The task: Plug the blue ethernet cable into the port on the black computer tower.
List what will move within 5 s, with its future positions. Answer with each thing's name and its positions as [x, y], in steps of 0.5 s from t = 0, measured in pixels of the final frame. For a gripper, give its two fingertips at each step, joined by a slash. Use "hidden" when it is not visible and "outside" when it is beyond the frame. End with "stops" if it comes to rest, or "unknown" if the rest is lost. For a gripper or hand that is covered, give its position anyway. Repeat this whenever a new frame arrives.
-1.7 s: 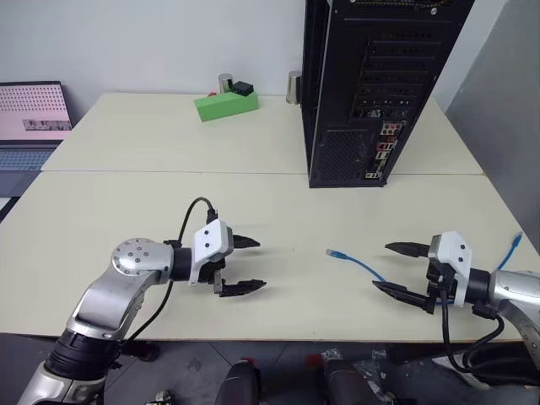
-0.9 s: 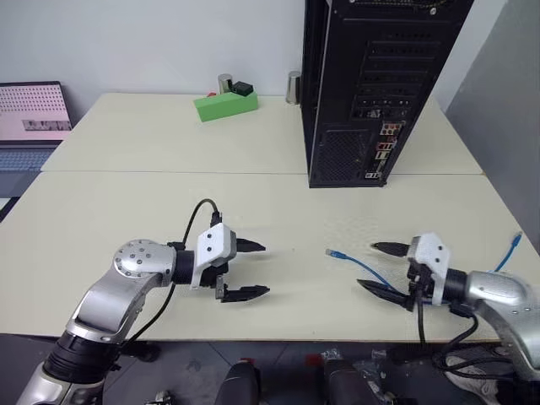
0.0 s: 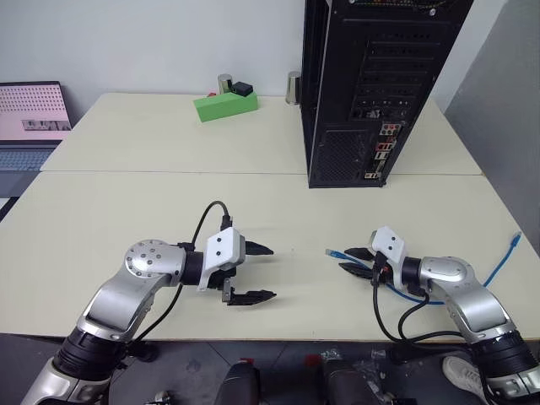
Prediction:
blue ethernet cable: [429, 279] [420, 280] [412, 281] [406, 281] [405, 280] [406, 281] [406, 281] [406, 280] [405, 279] stops
left gripper: [274, 253]/[277, 294] [284, 253]/[285, 285] [294, 254]/[294, 275] [301, 256]/[300, 266] [302, 255]/[302, 264] [304, 247]/[304, 266] [306, 252]/[307, 264] [307, 255]/[307, 262] [307, 251]/[305, 259] [307, 246]/[305, 254] [307, 243]/[304, 251]
right gripper: [343, 251]/[338, 264] [332, 254]/[329, 264] [321, 257]/[320, 265] [315, 258]/[314, 264] [315, 257]/[314, 263] [315, 258]/[314, 264] [315, 258]/[314, 264] [326, 253]/[323, 269] [328, 245]/[321, 266] [318, 237]/[308, 255] [315, 239]/[308, 252]

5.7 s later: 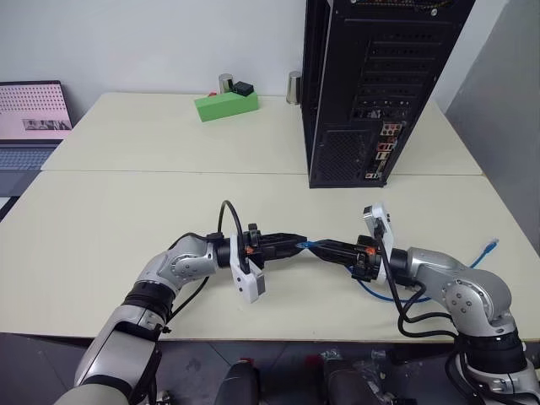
blue ethernet cable: [398, 276] [405, 270] [425, 252] [434, 240] [433, 235] [432, 232] stops
left gripper: [307, 239]/[304, 247] [304, 224]/[307, 242] [291, 190]/[312, 207] [295, 176]/[325, 192] [308, 171]/[339, 189] [310, 169]/[342, 187] [310, 169]/[342, 187] [310, 169]/[342, 187] [311, 169]/[343, 187] [310, 170]/[341, 188] [305, 172]/[337, 191]
right gripper: [311, 242]/[308, 247] [327, 229]/[323, 234] [367, 191]/[363, 195] [388, 163]/[384, 167] [388, 154]/[384, 158] [388, 151]/[384, 155] [388, 150]/[383, 154] [388, 148]/[384, 152] [387, 144]/[381, 150] [387, 151]/[378, 163] [396, 168]/[379, 181]

